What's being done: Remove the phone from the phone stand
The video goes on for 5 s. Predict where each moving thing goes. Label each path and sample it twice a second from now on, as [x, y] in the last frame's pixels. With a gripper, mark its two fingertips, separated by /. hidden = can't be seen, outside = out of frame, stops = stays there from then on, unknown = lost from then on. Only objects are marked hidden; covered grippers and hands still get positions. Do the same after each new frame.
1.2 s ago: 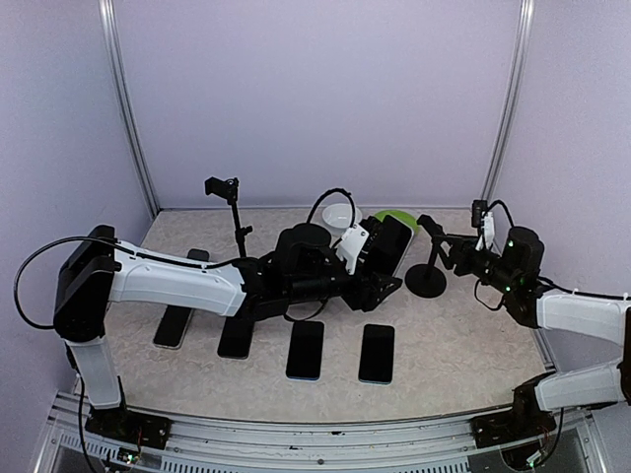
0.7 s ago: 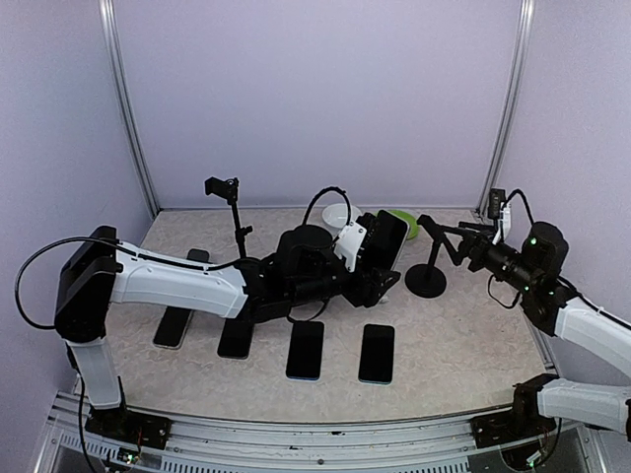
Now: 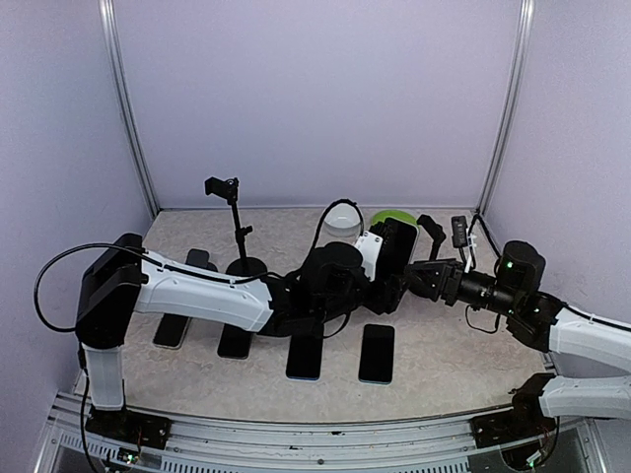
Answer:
black smartphone: [393, 255] [394, 258] [394, 258] [401, 260] [414, 291] [426, 336] [433, 336] [438, 343] stops
robot's left gripper: [381, 266]/[409, 280] [380, 269]/[408, 283] [380, 267]/[408, 282] [382, 271]/[419, 294] [370, 298]/[401, 325] [355, 285]/[384, 310] [341, 286]/[368, 311] [316, 276]/[342, 297] [286, 269]/[317, 278] [227, 257]/[261, 252] [194, 262]/[229, 254]
robot's right gripper: [406, 269]/[414, 266] [402, 269]/[405, 269] [402, 266]/[403, 266] [409, 267]/[410, 267] [435, 282]/[436, 282] [435, 334]/[436, 334] [441, 331]/[443, 332] [446, 329]/[460, 335] [439, 292]/[465, 304] [435, 269]/[457, 273] [412, 291]/[435, 284]

